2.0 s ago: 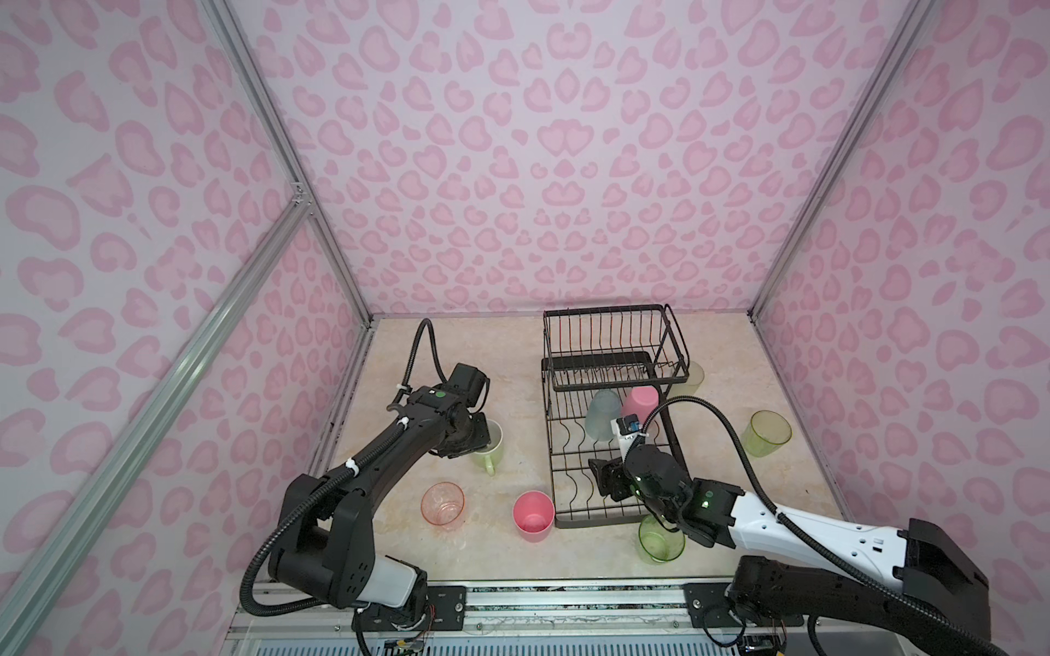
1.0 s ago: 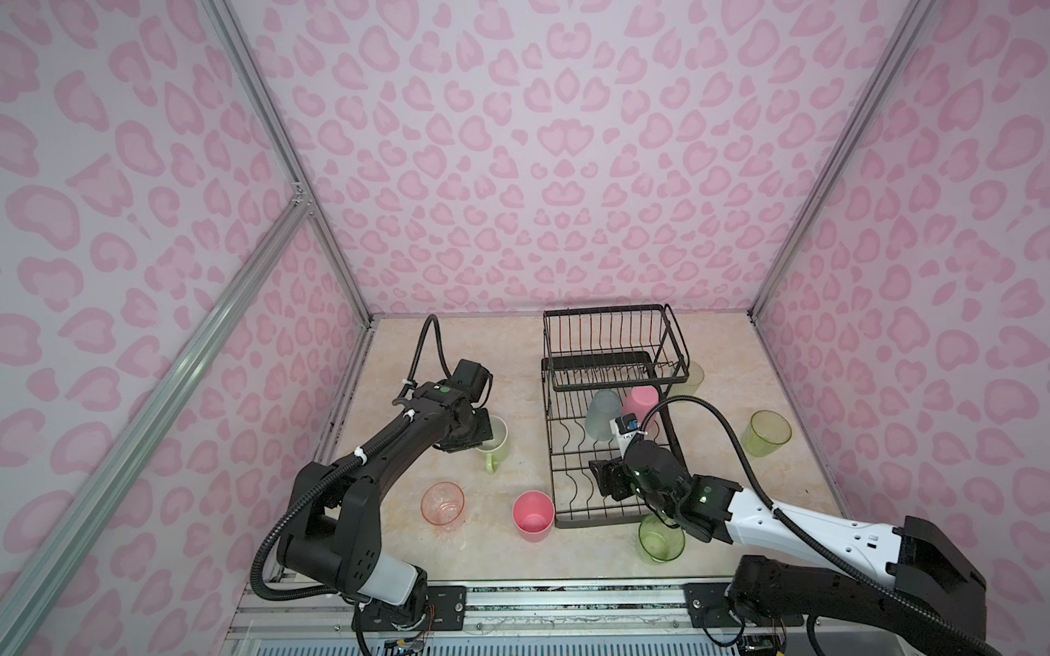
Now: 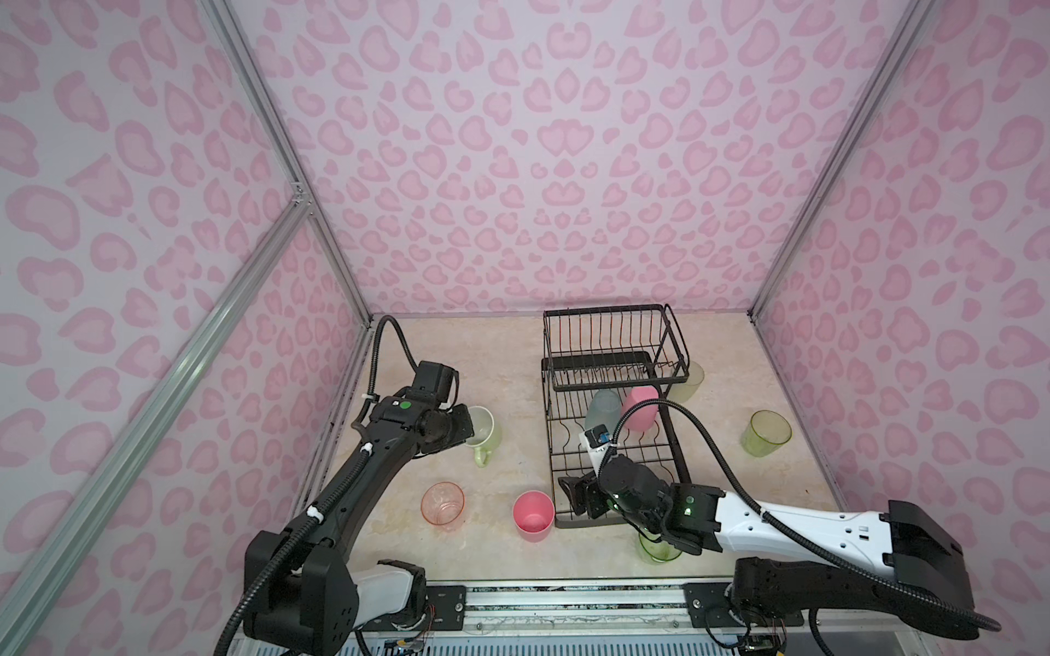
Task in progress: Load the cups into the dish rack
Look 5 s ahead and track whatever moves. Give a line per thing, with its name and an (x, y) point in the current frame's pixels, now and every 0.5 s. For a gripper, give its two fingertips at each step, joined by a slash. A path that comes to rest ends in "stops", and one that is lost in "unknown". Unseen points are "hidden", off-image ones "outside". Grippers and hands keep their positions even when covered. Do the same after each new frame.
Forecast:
light green mug: (481, 431) (477, 408) (482, 348) (480, 307) (475, 299) (474, 300) (472, 300) (468, 298) (466, 300) (468, 304) (476, 308)
robot's left gripper: (460, 434)/(464, 432) (456, 414)/(460, 412) (468, 359)/(469, 357) (469, 323)/(469, 320) (470, 322)/(468, 319) (470, 324)/(468, 321) (470, 324)/(468, 321) (466, 322)/(465, 320) (465, 323)/(464, 320) (471, 336)/(467, 324) (454, 351)/(455, 330)
robot's right gripper: (560, 480)/(592, 463) (518, 456)/(552, 429) (497, 404)/(530, 390) (496, 345)/(521, 352) (491, 320)/(510, 331) (482, 310)/(495, 322) (474, 322)/(483, 332) (476, 317)/(483, 326) (476, 320)/(478, 323) (478, 325)/(480, 327) (485, 329)/(487, 331)

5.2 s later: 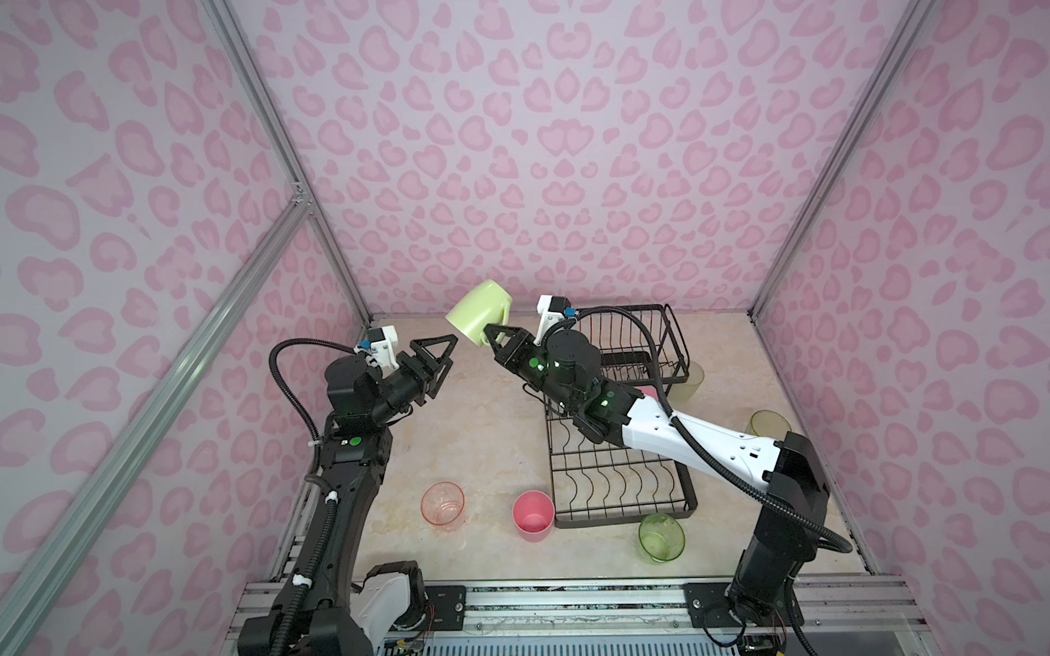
light green mug: (479, 310) (482, 307) (505, 318) (520, 387) (542, 424) (566, 446) (580, 444) (578, 441) stops
robot's left gripper: (450, 360)/(455, 338) (422, 388)/(437, 359) (413, 408)/(437, 376) (411, 410)/(437, 380) (406, 415)/(433, 385) (405, 420)/(432, 390) (408, 418)/(435, 389) (417, 419)/(442, 389) stops
robot's right gripper: (486, 328)/(489, 330) (487, 330)/(491, 331) (518, 328)/(522, 328) (533, 400)/(538, 398) (554, 456)/(557, 452) (578, 464)/(582, 461) (593, 463)/(597, 460) (586, 461)/(590, 458) stops

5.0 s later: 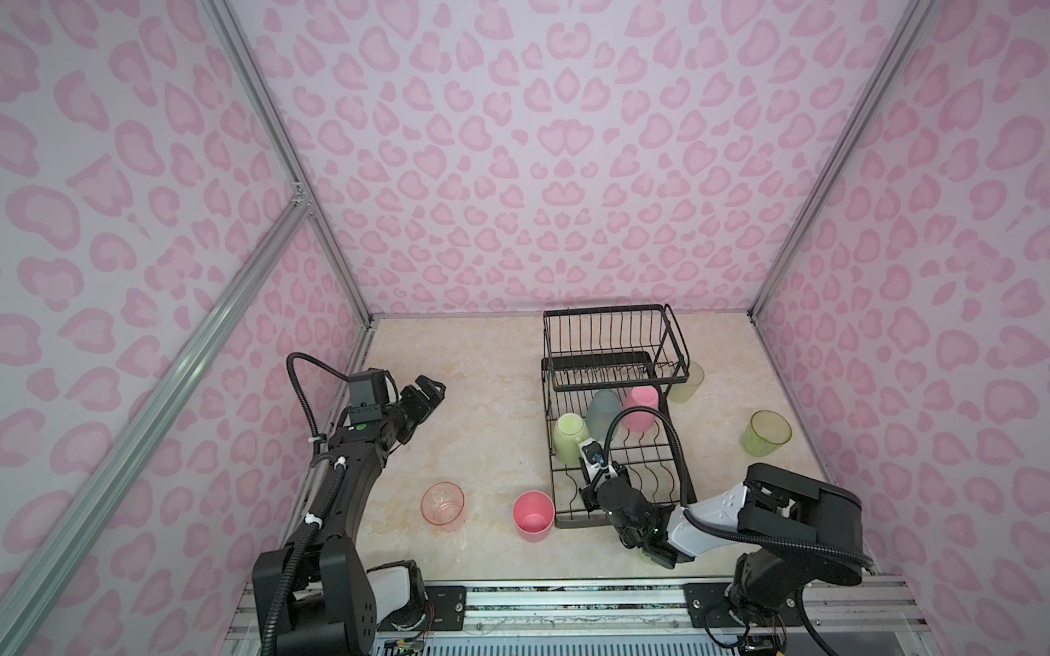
clear pink glass: (443, 505) (443, 505) (443, 505) (443, 505) (443, 505) (443, 505) (443, 505) (443, 505) (443, 503) (442, 495) (445, 467)
robot's left gripper: (418, 416)/(443, 387) (417, 415)/(441, 386) (412, 422)/(438, 392) (404, 439)/(433, 407) (423, 446)/(455, 418) (435, 482)/(463, 455) (445, 496)/(468, 474) (454, 493)/(468, 480) (455, 492)/(462, 486) (456, 489)/(458, 488) (463, 459)/(465, 457)
robot's right gripper: (582, 459)/(587, 457) (580, 460)/(589, 455) (577, 459)/(600, 447) (582, 455)/(608, 441) (598, 451)/(624, 440) (613, 454)/(638, 446) (610, 467)/(633, 457) stops

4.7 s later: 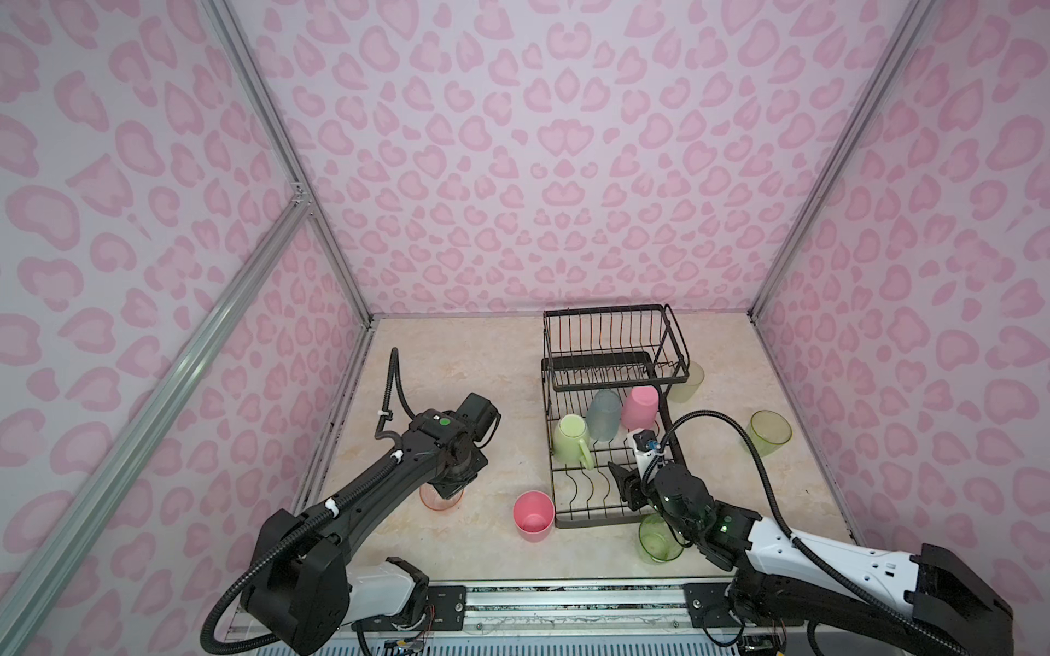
clear pink glass: (441, 489) (448, 445) (458, 393) (478, 338) (493, 307) (500, 302) (503, 305) (507, 308) (510, 311) stops
robot's left gripper: (458, 480)/(460, 479) (467, 436)/(469, 435) (475, 381)/(478, 379) (483, 327)/(485, 326) (490, 297)/(490, 295) (490, 298)/(490, 297) (490, 299)/(490, 298) (497, 303)/(497, 302) (501, 305)/(501, 304) (499, 310)/(501, 303) (488, 319)/(493, 309)
robot's right gripper: (609, 464)/(632, 453) (608, 468)/(631, 455) (578, 448)/(604, 432) (529, 373)/(557, 362) (537, 303)/(562, 310) (533, 284)/(546, 306) (516, 280)/(525, 306) (508, 281)/(518, 307) (509, 282)/(517, 304) (510, 285)/(520, 306) (516, 284)/(530, 301)

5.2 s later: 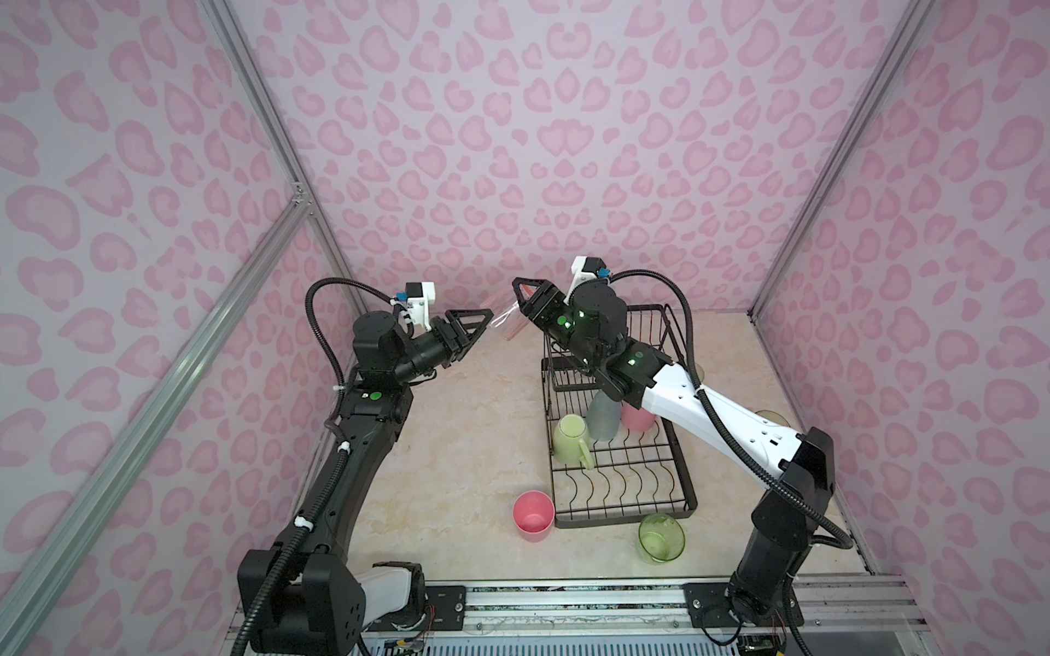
clear pink glass: (515, 313) (515, 308) (538, 310) (573, 364) (599, 426) (600, 451) (589, 468) (581, 481) (579, 490) stops
robot's left gripper: (484, 325)/(491, 313) (468, 343)/(481, 327) (459, 358)/(479, 338) (444, 378)/(473, 357) (441, 397)/(472, 378) (440, 405)/(472, 385) stops
robot's right gripper: (516, 282)/(532, 297) (519, 285)/(543, 293) (538, 292)/(567, 294) (563, 350)/(595, 342) (582, 419)/(612, 404) (582, 454)/(610, 437) (574, 470)/(600, 453) (559, 485)/(584, 467) stops

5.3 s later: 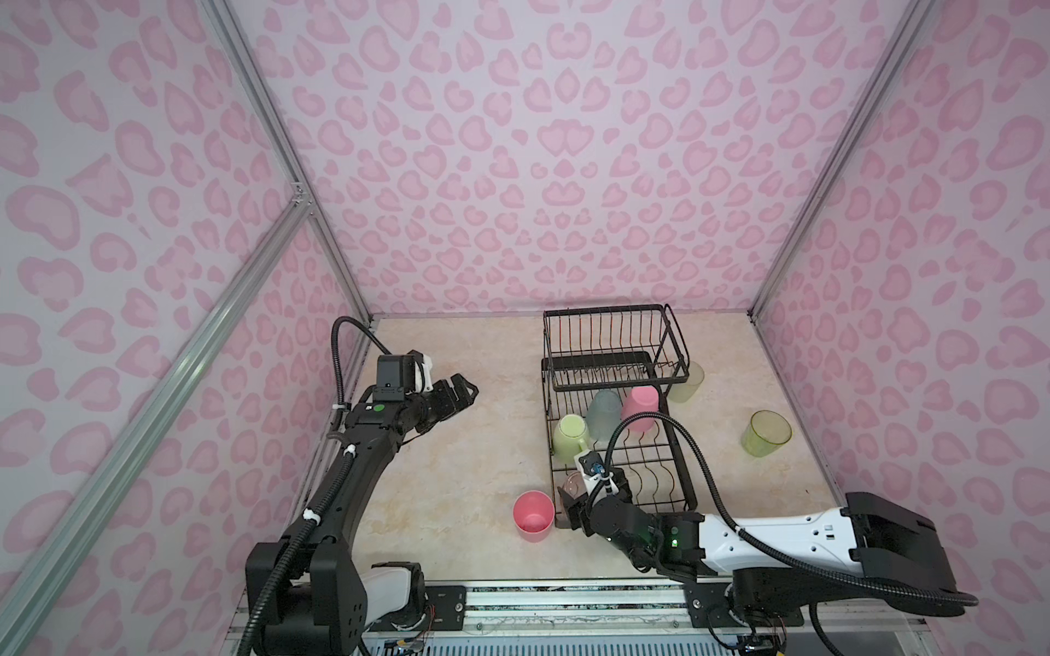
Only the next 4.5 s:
opaque pink cup: (533, 515) (533, 515) (533, 515) (533, 515) (533, 515) (533, 515) (532, 513) (525, 501) (509, 468) (500, 441)
robot's left gripper: (445, 410)/(476, 390) (445, 412)/(478, 392) (474, 451)/(509, 440) (480, 472)/(514, 472) (493, 496)/(522, 503) (510, 505)/(526, 510) (513, 501)/(520, 503) (507, 490)/(509, 490) (486, 462)/(488, 462) (478, 432)/(480, 432)
robot's right gripper: (560, 489)/(594, 468) (564, 478)/(602, 457) (608, 450)/(647, 443) (634, 449)/(668, 449) (636, 449)/(669, 450) (636, 449)/(668, 451) (637, 450)/(668, 451) (636, 449)/(669, 450) (631, 446)/(665, 447) (605, 438)/(642, 434)

